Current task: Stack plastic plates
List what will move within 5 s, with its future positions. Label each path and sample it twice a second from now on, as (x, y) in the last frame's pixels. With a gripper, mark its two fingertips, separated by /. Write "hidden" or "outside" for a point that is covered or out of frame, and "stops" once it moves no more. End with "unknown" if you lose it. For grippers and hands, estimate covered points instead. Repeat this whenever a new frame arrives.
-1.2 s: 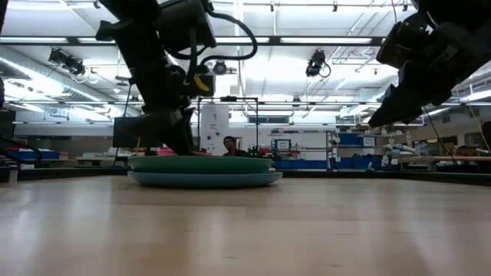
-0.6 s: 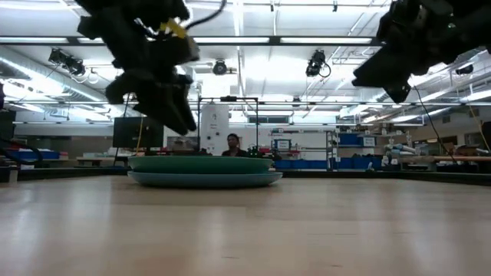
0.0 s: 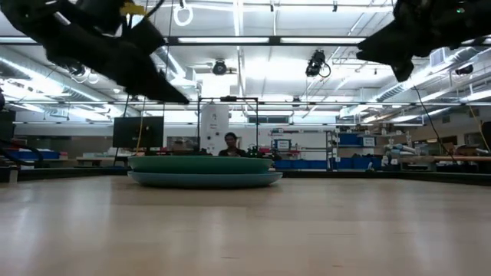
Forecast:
robot's left gripper: (191, 103)/(188, 101) (187, 80)/(185, 74) (157, 72)/(156, 66) (136, 65)/(135, 58) (135, 77)/(133, 70) (135, 78)/(132, 66) stops
robot's right gripper: (356, 46)/(355, 55) (358, 20)/(356, 31) (369, 34)/(368, 43) (380, 52)/(379, 61) (377, 70)/(378, 79) stops

